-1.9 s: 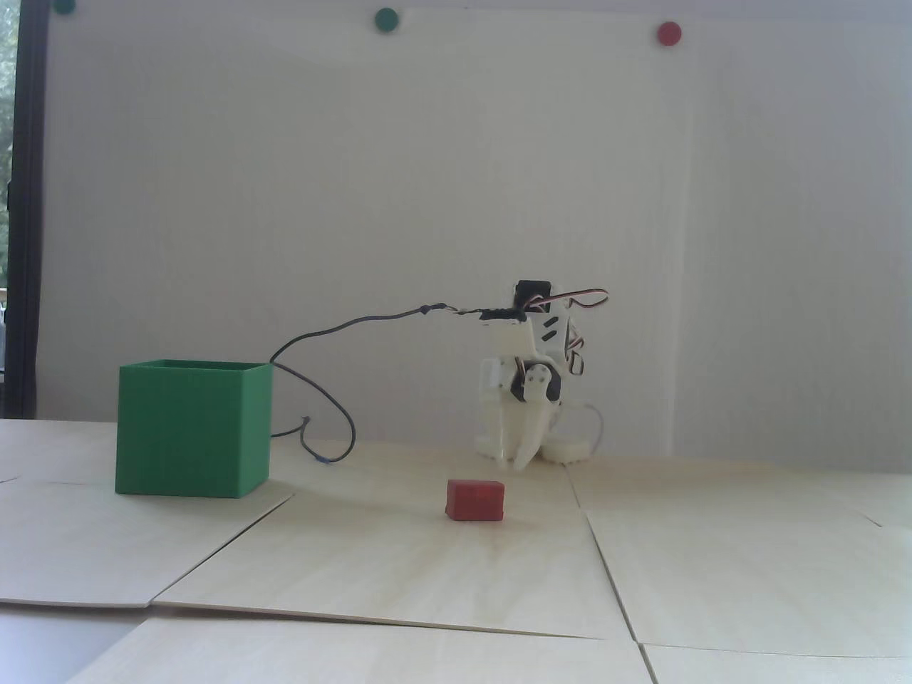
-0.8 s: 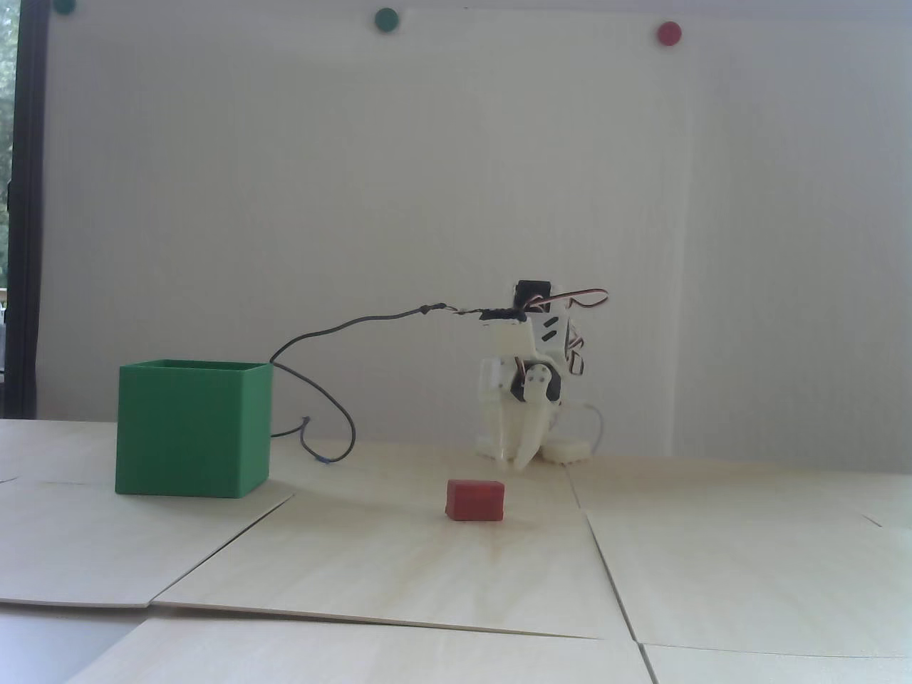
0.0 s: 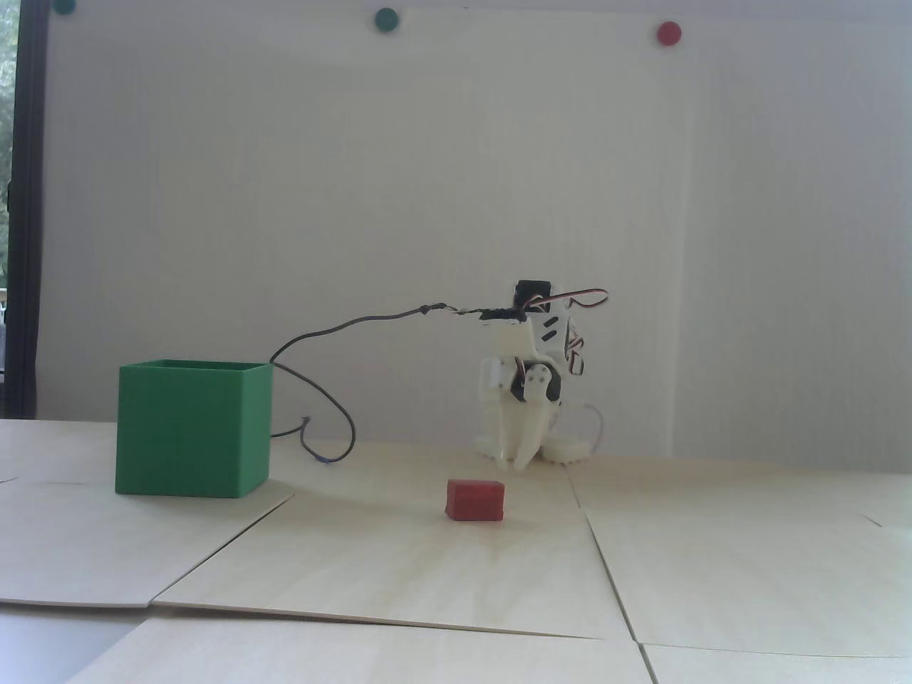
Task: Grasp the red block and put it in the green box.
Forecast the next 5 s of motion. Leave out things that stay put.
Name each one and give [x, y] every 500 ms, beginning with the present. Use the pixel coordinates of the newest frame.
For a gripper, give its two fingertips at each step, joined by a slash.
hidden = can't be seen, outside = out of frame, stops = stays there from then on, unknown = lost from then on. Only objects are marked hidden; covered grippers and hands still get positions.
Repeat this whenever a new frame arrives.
gripper: [508, 461]/[508, 461] [508, 461]/[508, 461] [508, 469]/[508, 469] [459, 403]/[460, 403] [413, 420]/[433, 420] [424, 421]/[446, 422] [425, 424]/[451, 426] [473, 424]/[500, 427] [490, 429]/[518, 432] [490, 447]/[517, 449] [494, 454]/[521, 456]

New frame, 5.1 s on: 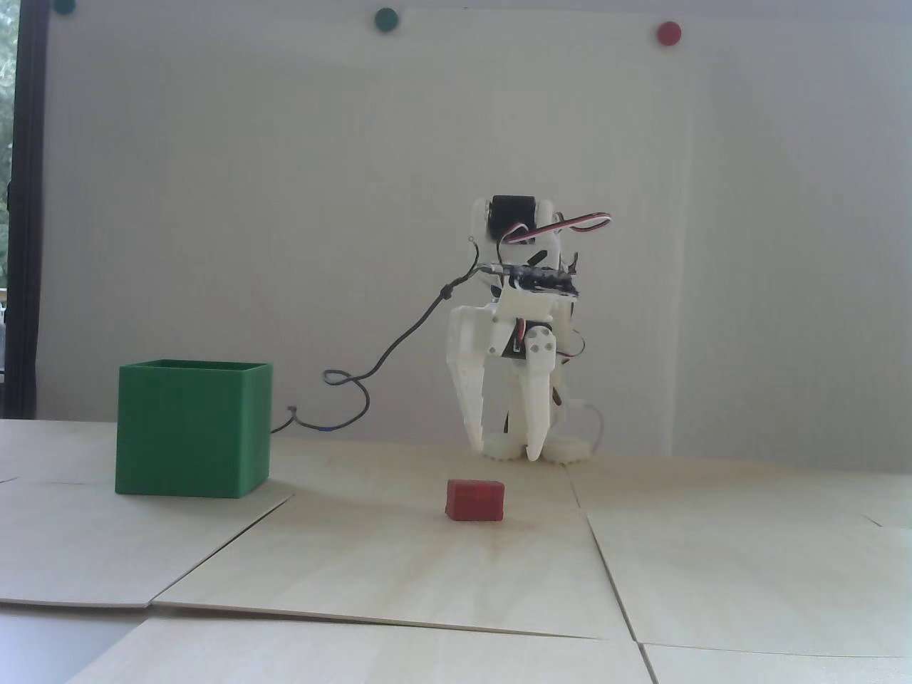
gripper: [493, 452]/[521, 455] [494, 454]/[532, 457] [495, 455]/[538, 458] [494, 470]/[536, 473] [493, 467]/[536, 471] [480, 466]/[524, 470] [481, 466]/[524, 470] [481, 498]/[524, 502] [481, 493]/[524, 497] [481, 454]/[525, 458] [481, 454]/[524, 459]

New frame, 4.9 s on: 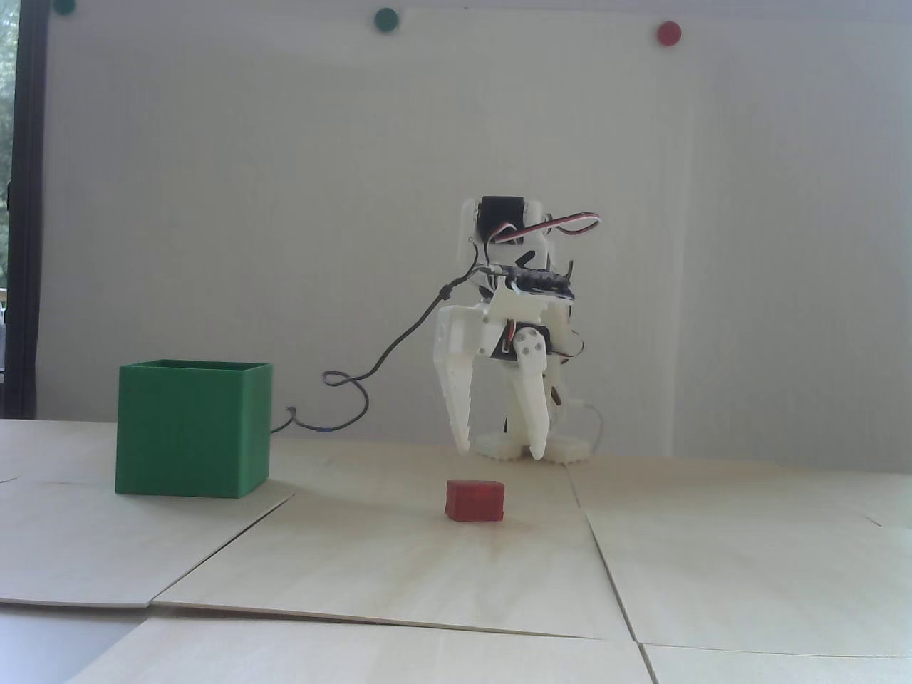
gripper: [481, 454]/[524, 459] [485, 454]/[527, 459] [508, 429]/[551, 435] [508, 432]/[551, 439] [489, 471]/[532, 476] [488, 474]/[531, 479] [476, 473]/[519, 478] [475, 484]/[519, 488] [475, 487]/[519, 491] [474, 487]/[518, 491] [469, 481]/[512, 486]

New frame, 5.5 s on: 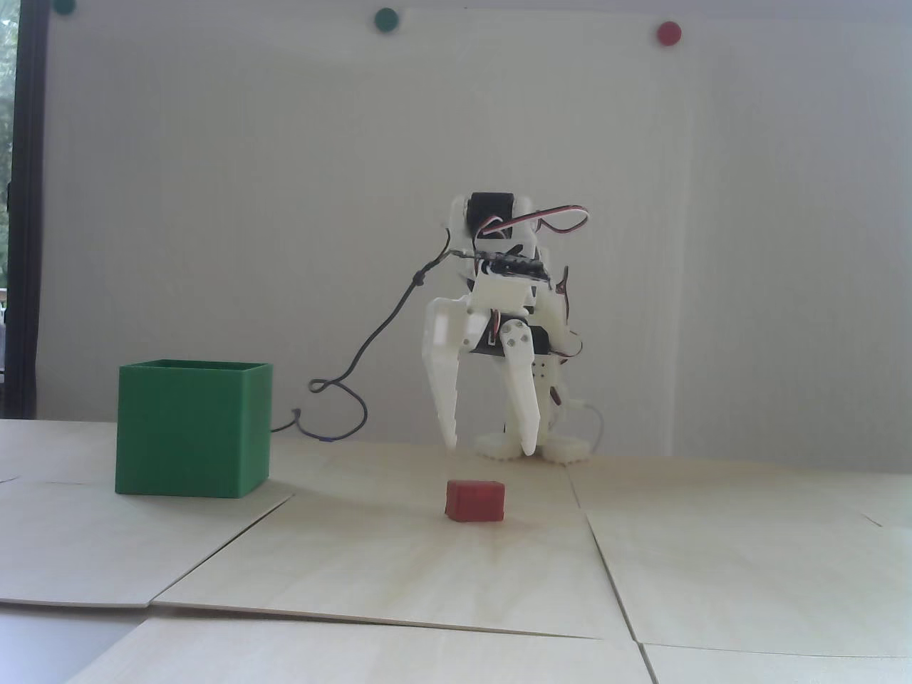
gripper: [466, 447]/[510, 453] [452, 446]/[496, 452] [439, 445]/[483, 451] [438, 445]/[482, 451] [444, 445]/[488, 450] [461, 449]/[505, 454] [457, 475]/[501, 480] [459, 491]/[501, 495] [459, 491]/[501, 495] [473, 457]/[514, 460] [444, 419]/[486, 426]

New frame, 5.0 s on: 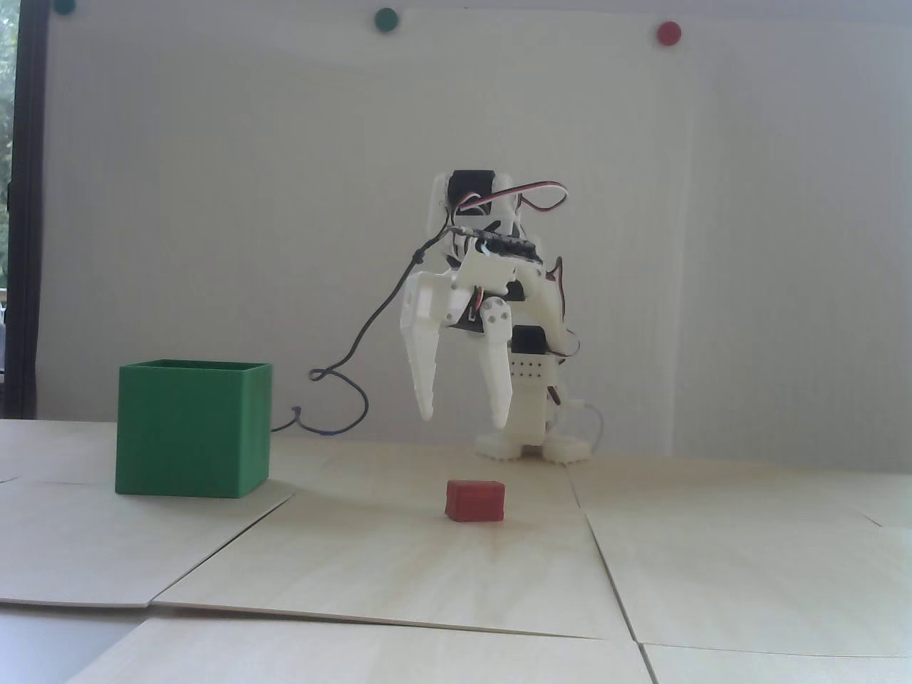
gripper: [444, 419]/[486, 426] [440, 449]/[483, 456] [497, 453]/[538, 458] [498, 463]/[538, 468] [497, 484]/[537, 487] [467, 478]/[510, 482] [463, 477]/[507, 481] [469, 478]/[513, 482] [472, 478]/[515, 482] [483, 479]/[525, 483] [483, 481]/[526, 485]

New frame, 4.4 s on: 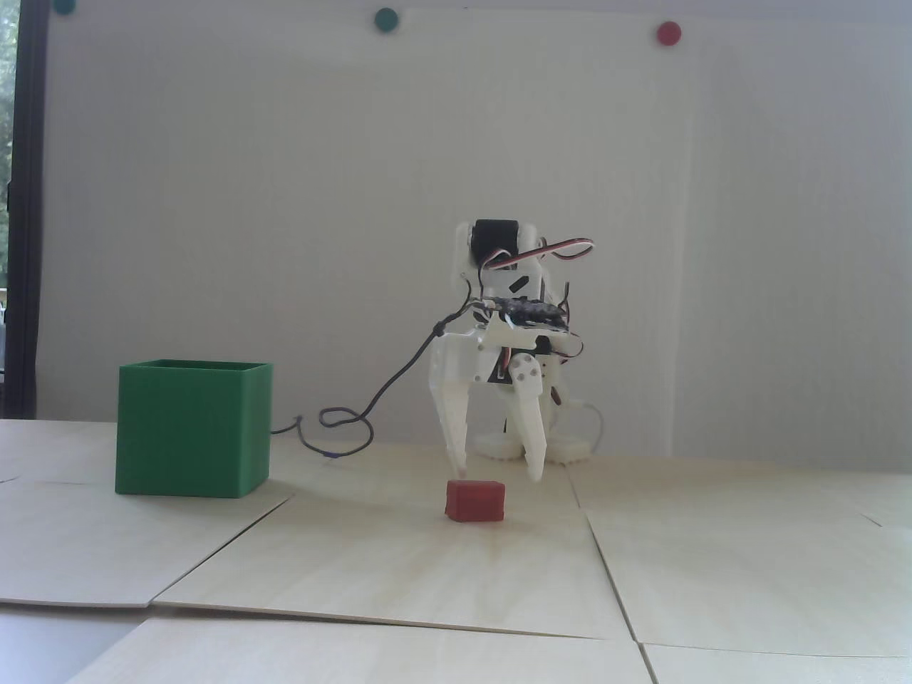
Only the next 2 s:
gripper: [477, 478]/[520, 482] [483, 481]/[526, 485] [483, 481]/[526, 485] [450, 453]/[494, 458] unknown

